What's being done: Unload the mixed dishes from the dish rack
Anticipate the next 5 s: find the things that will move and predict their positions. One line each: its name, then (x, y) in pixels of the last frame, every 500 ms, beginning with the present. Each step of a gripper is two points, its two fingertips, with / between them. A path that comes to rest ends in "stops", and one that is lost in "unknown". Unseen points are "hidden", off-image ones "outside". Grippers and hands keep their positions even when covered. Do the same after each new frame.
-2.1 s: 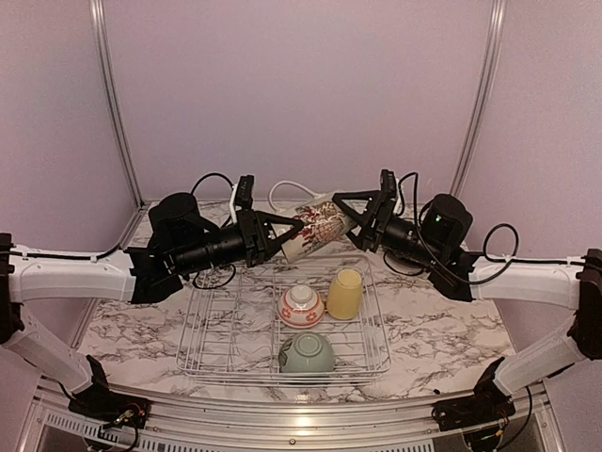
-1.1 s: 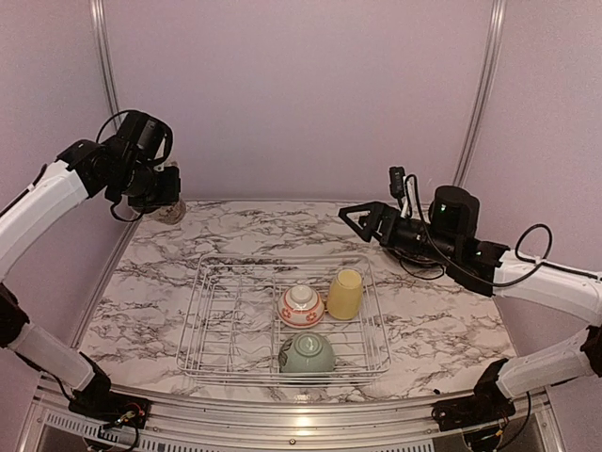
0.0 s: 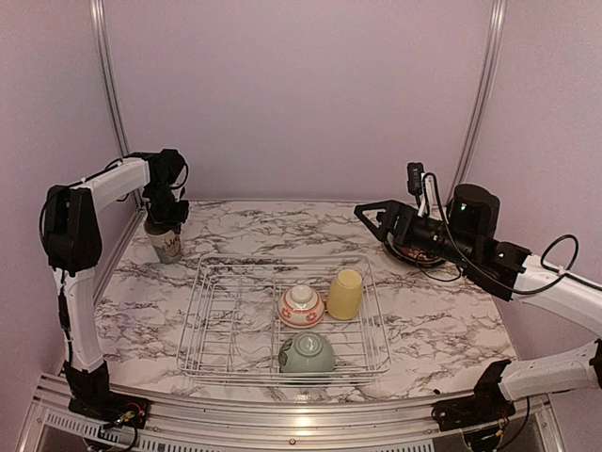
yellow mug: (344, 294) (344, 294) (344, 294) (344, 294) (344, 294) (344, 294) (344, 294) (344, 294) (346, 286) (343, 260) (332, 225)
robot's left gripper: (176, 232)/(178, 232) (168, 223)/(184, 224) (146, 182)/(175, 177) (147, 207)/(168, 188) (177, 217)/(193, 196) (190, 216)/(217, 200) (188, 221)/(220, 208) (189, 221)/(220, 209) (189, 221)/(221, 209) (198, 221)/(227, 208) (246, 227)/(262, 208)
robot's right gripper: (357, 208)/(378, 215) (352, 214)/(373, 220) (344, 237)/(373, 238) (335, 247)/(366, 241) (324, 263)/(360, 260) (325, 278)/(362, 275) (327, 286)/(363, 280) (332, 286)/(359, 281) (336, 280)/(363, 275) (336, 250)/(361, 249) (340, 209)/(352, 214)

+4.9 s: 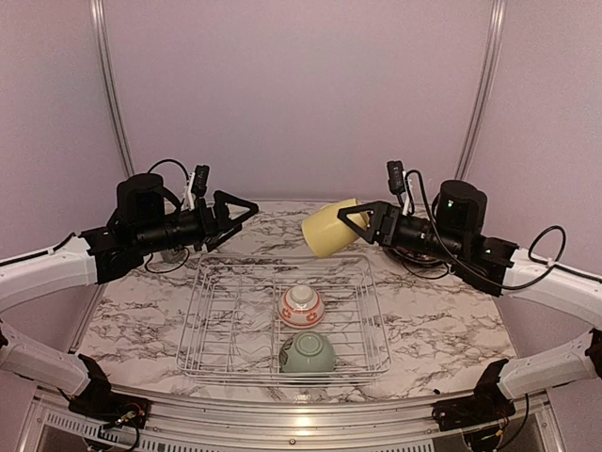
yellow mug: (333, 227) (323, 219) (318, 226) (316, 228) (307, 233) (260, 240) (179, 231) hidden (142, 262) (145, 271) (149, 275)
robot's left gripper: (241, 226)/(258, 208) (297, 240)/(300, 217) (309, 225)/(306, 212) (309, 218)/(309, 216) (305, 229)/(306, 228) (269, 227)/(271, 226) (188, 230)/(191, 230) (154, 242)/(156, 242) (154, 264)/(156, 264) (158, 271)/(160, 271) (159, 276)/(162, 276)
robot's right gripper: (341, 212)/(353, 216) (333, 201)/(338, 207) (329, 210)/(331, 217) (330, 213)/(330, 220) (328, 221)/(336, 227) (330, 223)/(341, 228) stops

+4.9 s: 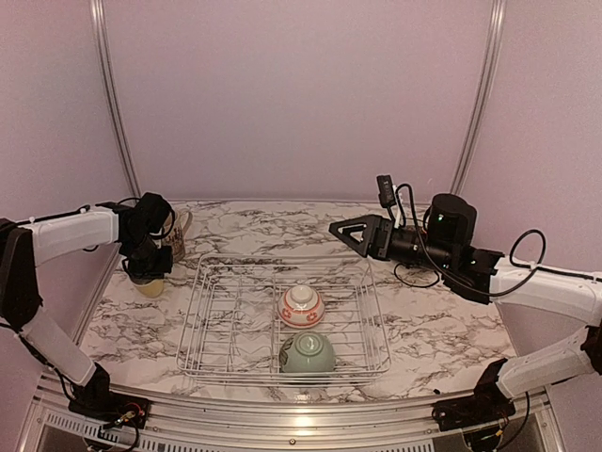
red and white patterned bowl: (301, 307) (301, 307) (301, 307) (301, 307) (301, 307) (301, 307) (301, 307) (301, 307) (301, 307) (305, 307) (312, 293)
robot's left gripper: (159, 276)/(161, 276) (158, 274)/(164, 273) (147, 256)/(164, 254) (134, 231)/(159, 224) (139, 211)/(163, 198) (156, 221)/(178, 207) (164, 224)/(187, 211) (169, 227)/(193, 215) (171, 225)/(196, 213) (175, 227)/(200, 216) (189, 226)/(214, 215)
robot's right gripper: (331, 227)/(343, 231) (331, 227)/(344, 232) (330, 223)/(347, 224) (296, 264)/(322, 252) (283, 305)/(311, 284) (284, 302)/(311, 283) (286, 300)/(311, 282) (289, 300)/(311, 286) (290, 298)/(308, 287) (295, 297)/(310, 287) (309, 283)/(324, 276)

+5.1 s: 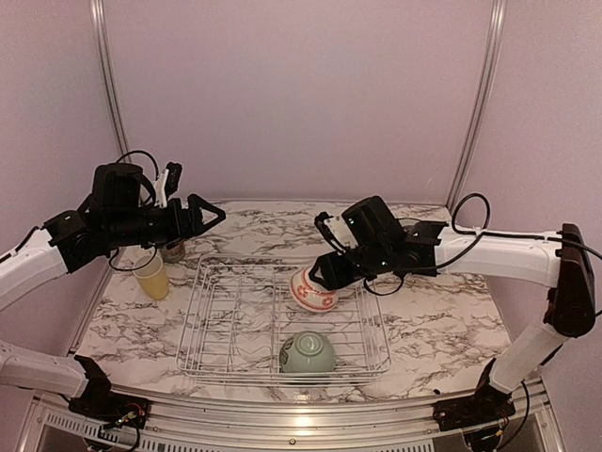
red and white patterned bowl: (314, 289) (321, 261) (318, 244) (314, 246) (310, 246) (286, 251) (215, 249) (143, 279) (132, 311) (140, 321) (141, 323)
robot's left gripper: (201, 227)/(224, 215) (263, 242)/(280, 226) (301, 252)/(313, 237) (312, 238)/(314, 232) (314, 232)/(315, 230) (301, 245)/(302, 244) (229, 236)/(231, 235) (161, 276)/(163, 276) (151, 310)/(153, 310) (160, 322)/(162, 322) (159, 324)/(162, 324)
robot's right gripper: (310, 275)/(326, 269) (331, 245)/(341, 246) (329, 224)/(334, 228) (325, 229)/(329, 233) (325, 230)/(328, 233) (324, 225)/(334, 231) stops

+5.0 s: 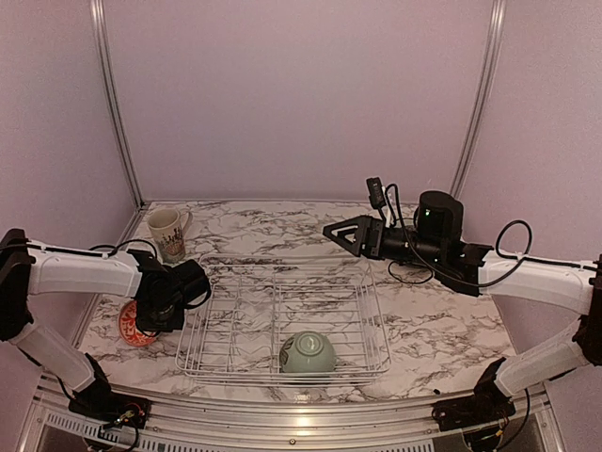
pale green bowl: (307, 354) (307, 354) (307, 354) (307, 354) (307, 354) (307, 354) (307, 354) (310, 337) (315, 303) (312, 270) (305, 261)
robot's left gripper: (159, 324)/(162, 324) (158, 324)/(167, 324) (154, 316)/(174, 317) (151, 298)/(177, 295) (143, 264)/(173, 258) (155, 249)/(188, 240) (157, 247)/(189, 237) (159, 247)/(191, 237) (182, 245)/(211, 232) (253, 255)/(271, 238) (293, 266)/(304, 248)
robot's right gripper: (325, 230)/(338, 234) (325, 231)/(338, 235) (305, 270)/(328, 257) (303, 335)/(324, 308) (302, 357)/(318, 328) (304, 357)/(319, 332) (303, 351)/(312, 333) (306, 339)/(317, 322) (324, 294)/(338, 283) (324, 255)/(335, 252) (317, 245)/(326, 244)

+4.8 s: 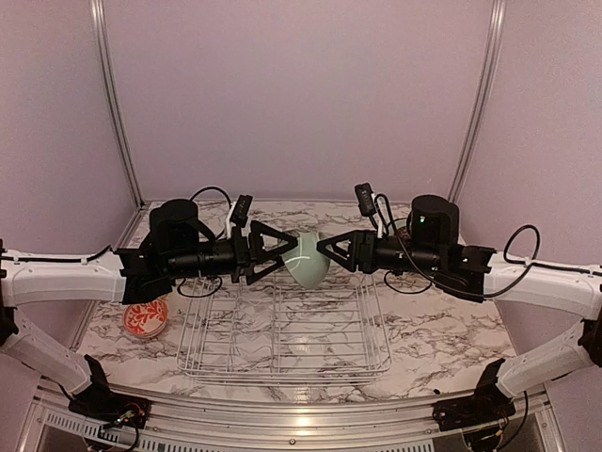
pale green bowl: (306, 260) (303, 264) (301, 261) (294, 271) (248, 264) (162, 265) (132, 284) (140, 300) (142, 310) stops
robot's left gripper: (285, 261)/(298, 242) (300, 253)/(305, 240) (303, 248)/(303, 243) (305, 252)/(306, 250) (269, 256)/(271, 255) (187, 254)/(190, 254) (155, 278)/(158, 278) (160, 299)/(163, 299) (161, 309)/(164, 309) stops
robot's right gripper: (319, 244)/(328, 243) (317, 251)/(325, 250) (317, 246)/(323, 246) (316, 246)/(326, 245) (323, 237)/(338, 234) stops

